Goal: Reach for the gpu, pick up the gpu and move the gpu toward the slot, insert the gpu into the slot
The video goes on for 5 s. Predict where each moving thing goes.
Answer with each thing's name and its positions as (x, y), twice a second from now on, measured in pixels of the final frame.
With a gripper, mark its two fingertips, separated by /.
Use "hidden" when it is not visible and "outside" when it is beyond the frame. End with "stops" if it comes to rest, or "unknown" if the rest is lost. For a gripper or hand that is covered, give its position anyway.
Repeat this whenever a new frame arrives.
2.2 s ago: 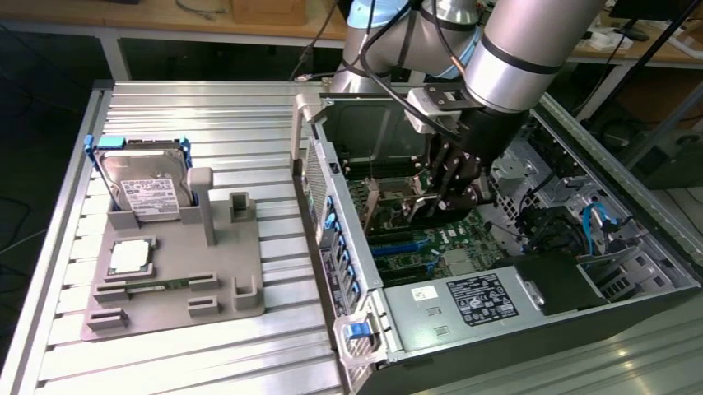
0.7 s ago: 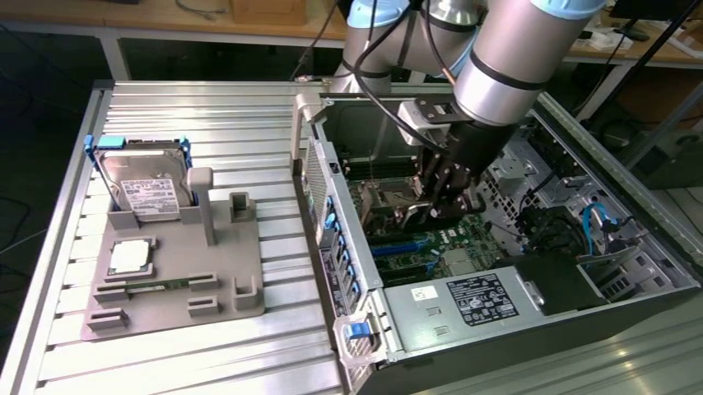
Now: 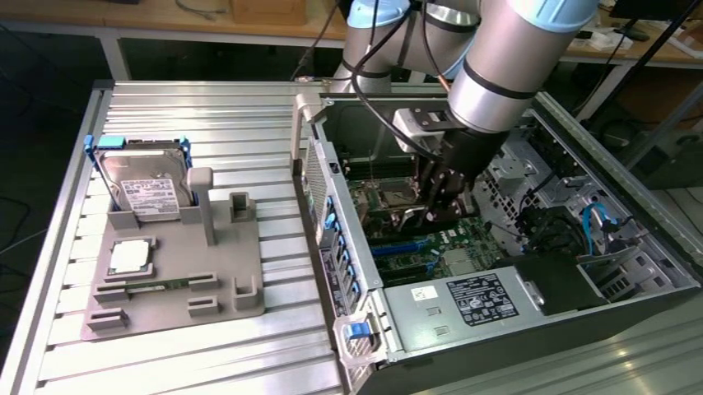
black graphics card: (412, 226) (410, 228) (408, 230) (406, 232) (405, 232) (404, 233) (403, 234) (401, 236) stops
gripper: (418, 213)/(423, 223) (414, 215)/(419, 225) (411, 218)/(416, 227) (410, 218)/(414, 228) (407, 219)/(412, 229) (407, 220)/(411, 229) (406, 221)/(410, 231) (404, 223)/(408, 233) stops

